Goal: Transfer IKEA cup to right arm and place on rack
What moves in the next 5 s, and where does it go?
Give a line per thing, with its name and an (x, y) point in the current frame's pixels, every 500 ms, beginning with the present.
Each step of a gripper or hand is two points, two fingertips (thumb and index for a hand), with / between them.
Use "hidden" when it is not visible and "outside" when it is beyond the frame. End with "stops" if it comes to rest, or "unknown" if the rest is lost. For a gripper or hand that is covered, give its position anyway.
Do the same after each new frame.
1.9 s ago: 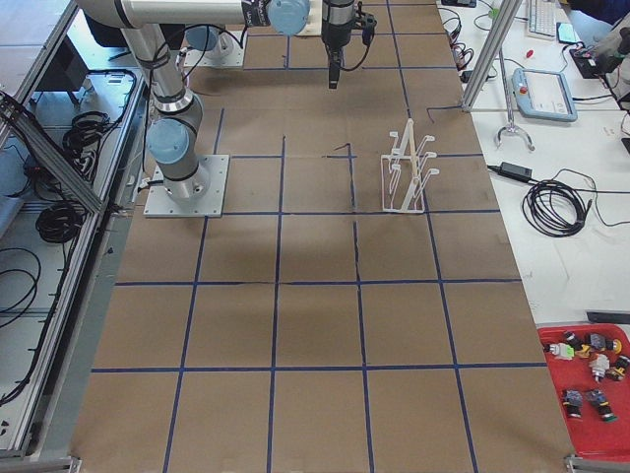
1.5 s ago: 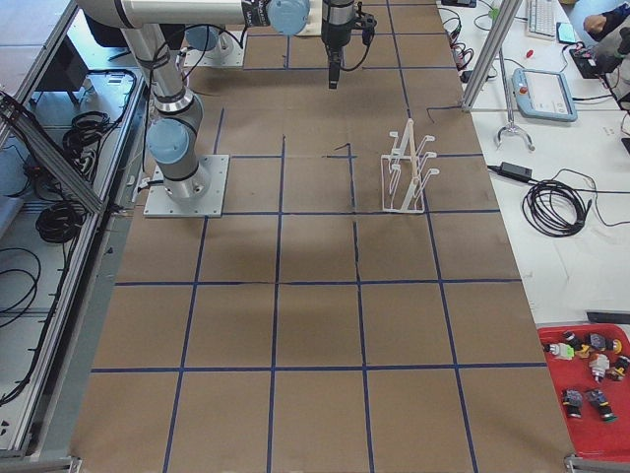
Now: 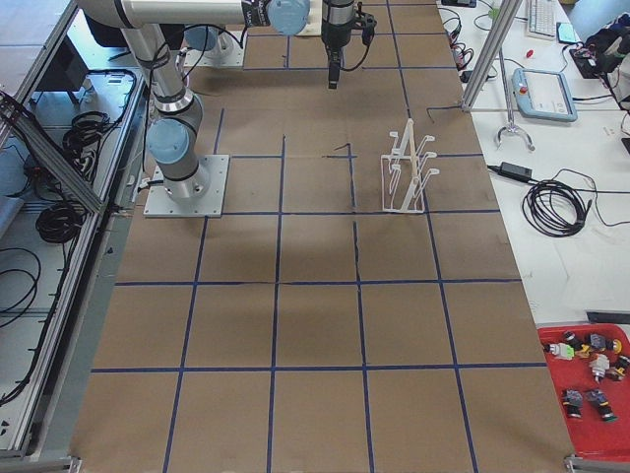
robot's left gripper: outside outside outside outside outside outside outside/(341, 2) (339, 4)/(339, 14) (333, 14)/(333, 24) stops
robot's right gripper: (333, 67)/(332, 88) (333, 67)/(332, 88) (333, 67)/(332, 88) (333, 67)/(332, 88) (333, 67)/(332, 88) (333, 67)/(332, 88) (333, 67)/(332, 87) (334, 65)/(333, 86) (348, 57)/(349, 80) (367, 47)/(369, 71) (383, 32)/(378, 62)

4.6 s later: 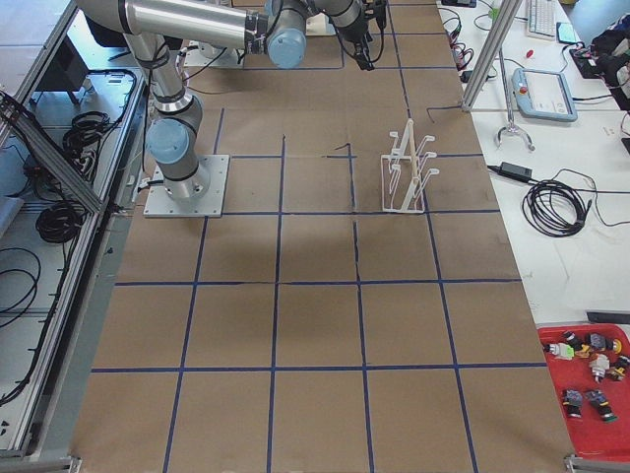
light blue cup: hidden hidden hidden hidden hidden hidden hidden (395, 0) (389, 9) (384, 18) (382, 21)
robot's left gripper: (330, 12)/(331, 23) (331, 14)/(332, 24) (333, 18)/(333, 20) (334, 7)/(334, 8) outside outside outside outside (385, 9)/(385, 10) (373, 21)/(373, 21) (366, 25)/(366, 25)
robot's right gripper: (370, 43)/(372, 69) (385, 27)/(378, 58) (384, 17)/(372, 48) (384, 13)/(370, 43) (386, 22)/(374, 50) (381, 21)/(370, 48) (374, 25)/(362, 51) (375, 24)/(363, 50) (376, 24)/(364, 49) (376, 29)/(364, 54) (378, 24)/(365, 49)

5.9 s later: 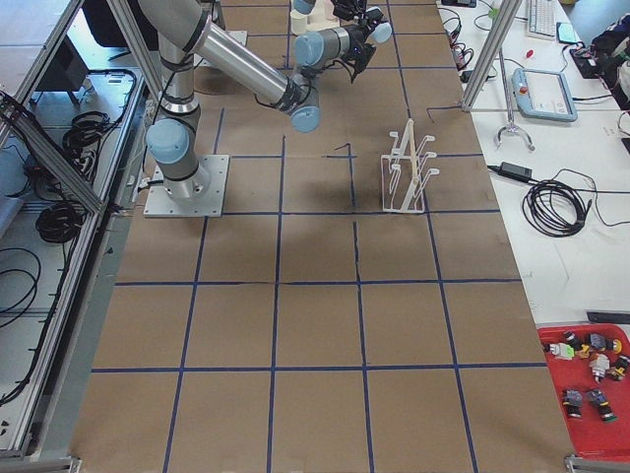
light blue cup: (379, 28) (379, 27) (379, 27) (379, 27) (379, 27) (379, 26) (379, 26) (381, 27) (394, 36) (407, 46) (418, 63)
robot's left gripper: (366, 26)/(365, 26) (366, 26)/(365, 26) (366, 26)/(365, 26) (366, 26)/(365, 26) (366, 26)/(365, 26) (366, 26)/(365, 26) (375, 21)/(362, 25) (379, 14)/(361, 21) (379, 0)/(365, 7) outside/(380, 4) outside
robot's right gripper: (386, 21)/(372, 45) (388, 21)/(374, 44) (391, 17)/(377, 41) (392, 16)/(378, 39) (392, 17)/(378, 40) (390, 19)/(380, 36) (390, 20)/(380, 36) (390, 19)/(381, 36) (403, 23)/(396, 42) (417, 34)/(415, 56) (425, 60)/(429, 79)

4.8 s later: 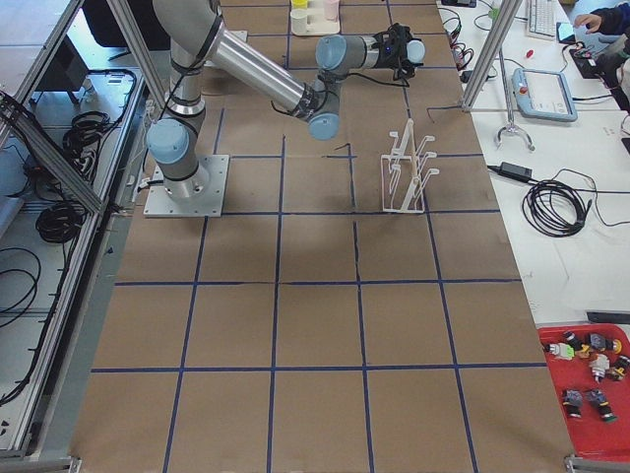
light blue cup: (413, 50) (423, 76) (432, 101) (439, 114) (441, 121) (436, 130) (430, 138) (427, 144) stops
human hand: (580, 26)/(574, 26) (574, 27)/(567, 28) (567, 28)/(561, 31) (566, 27)/(559, 30) (567, 26)/(560, 29) outside outside outside outside outside outside
robot's left gripper: outside/(386, 1) outside outside outside outside outside outside outside outside outside (304, 3)/(305, 14)
robot's right gripper: (420, 43)/(422, 65) (428, 77)/(435, 93) (440, 95)/(449, 109) (449, 104)/(457, 118) (448, 111)/(456, 125) (441, 118)/(448, 133) (438, 120)/(446, 135) (435, 116)/(446, 137) (439, 106)/(450, 127) (441, 72)/(454, 91) (429, 37)/(439, 63)

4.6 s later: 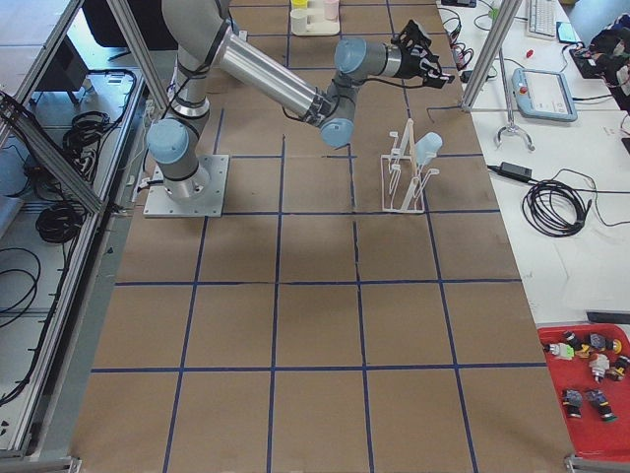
robot's left gripper: outside (303, 5)/(305, 16) (304, 13)/(305, 24) (301, 14)/(303, 25) (301, 16)/(301, 20) (312, 10)/(312, 10) outside outside outside outside outside
robot's right gripper: (439, 62)/(453, 81) (427, 33)/(434, 61) (420, 17)/(418, 50) (411, 11)/(405, 43) (399, 16)/(391, 45) (396, 18)/(387, 46) (396, 18)/(388, 46) (396, 18)/(388, 45) (394, 16)/(385, 44) (381, 16)/(373, 43) (379, 17)/(370, 43)

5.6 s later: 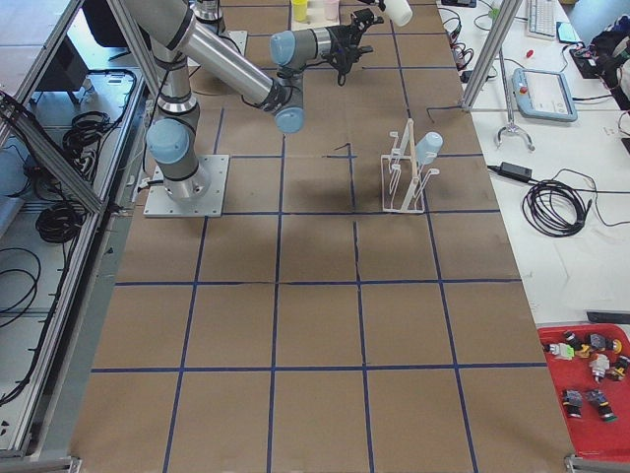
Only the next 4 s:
white cup: (397, 9) (394, 11) (392, 12) (390, 14) (390, 17) stops
robot's left gripper: (386, 10)/(385, 10) (380, 12)/(379, 13) (379, 12)/(378, 13) (378, 15)/(378, 15) stops
robot's right gripper: (383, 22)/(373, 48) (389, 24)/(379, 49) (388, 22)/(378, 47) (390, 17)/(380, 41) (395, 15)/(384, 39) (398, 15)/(388, 39) (400, 12)/(389, 36) stops

